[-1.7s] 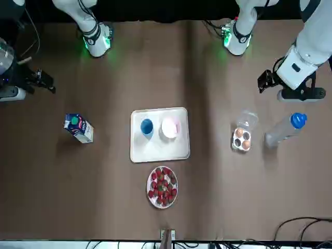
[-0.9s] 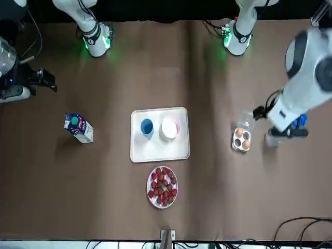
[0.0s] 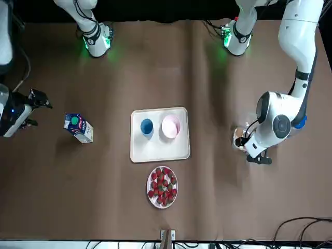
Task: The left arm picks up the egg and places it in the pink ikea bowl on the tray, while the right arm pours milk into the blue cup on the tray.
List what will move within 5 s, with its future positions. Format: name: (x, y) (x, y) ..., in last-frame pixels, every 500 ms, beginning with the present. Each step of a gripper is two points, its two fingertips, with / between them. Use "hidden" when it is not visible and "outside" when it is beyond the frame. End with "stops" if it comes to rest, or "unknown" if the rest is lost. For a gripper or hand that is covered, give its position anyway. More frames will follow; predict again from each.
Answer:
egg box with clear lid: (244, 131) (244, 131) (244, 131) (244, 131) (244, 129) (243, 128) (242, 125) stops
left gripper: (51, 107)/(37, 125) (54, 111)/(47, 131) (56, 115)/(55, 138) (60, 119)/(59, 141) (64, 122)/(63, 143) (68, 122)/(67, 142) (72, 121)/(73, 140) (74, 121)/(75, 140) (76, 121)/(77, 139) (77, 122)/(79, 138) (79, 123)/(81, 137)
right gripper: (236, 140)/(238, 146) (236, 140)/(238, 147) (236, 140)/(239, 148) (236, 140)/(240, 148) (238, 139)/(242, 147) (240, 137)/(243, 146) (240, 135)/(244, 143) (240, 135)/(244, 143) (240, 134)/(244, 142) stops

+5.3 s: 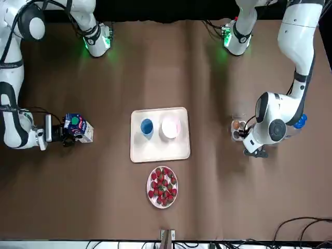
blue and white milk carton: (79, 128) (80, 128) (79, 127) (82, 123) (93, 119) (111, 116) (119, 116) (122, 117) (125, 117) (124, 118) (115, 119)
brown egg: hidden hidden (245, 140) hidden hidden hidden hidden hidden (168, 126) (167, 127) (166, 129)
left gripper: (79, 123)/(81, 136) (80, 122)/(82, 135) (79, 122)/(82, 135) (80, 118)/(84, 131) (91, 113)/(94, 128) (109, 110)/(110, 125) (117, 110)/(118, 125) (121, 110)/(121, 125) (123, 110)/(123, 125) (122, 111)/(122, 126) (112, 112)/(113, 128)
right gripper: (240, 132)/(244, 139) (241, 134)/(245, 141) (243, 135)/(247, 142) (225, 130)/(228, 137) (191, 116)/(194, 123) (172, 113)/(175, 119) (167, 116)/(170, 123) (167, 121)/(169, 128) (175, 127)/(176, 134) (203, 125)/(204, 132) (233, 116)/(235, 123)

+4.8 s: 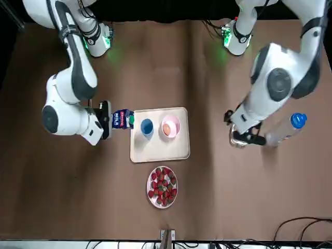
blue and white milk carton: (121, 119) (104, 120) (87, 122) (79, 126) (76, 129) (74, 130) stops
left gripper: (119, 112)/(120, 128) (102, 112)/(103, 128) (85, 114)/(86, 131) (77, 118)/(77, 136) (74, 120)/(74, 139) (73, 121)/(72, 139) (71, 122)/(71, 140) (71, 121)/(71, 139) (72, 121)/(71, 138) (72, 121)/(72, 139) (71, 118)/(72, 141)
right gripper: (226, 117)/(228, 124) (243, 115)/(245, 122) (254, 102)/(256, 108) (259, 95)/(261, 100) (261, 94)/(262, 100) (261, 96)/(262, 101) stops

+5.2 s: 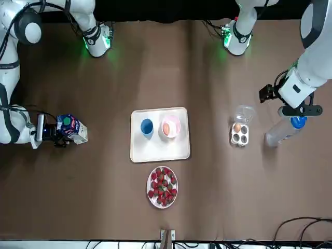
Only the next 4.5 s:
left gripper: (71, 117)/(72, 143) (68, 117)/(69, 140) (62, 116)/(62, 139) (54, 117)/(53, 138) (49, 116)/(47, 137) (46, 116)/(44, 137) (49, 119)/(43, 137) (58, 120)/(46, 134) (64, 115)/(56, 122) (65, 110)/(63, 113)

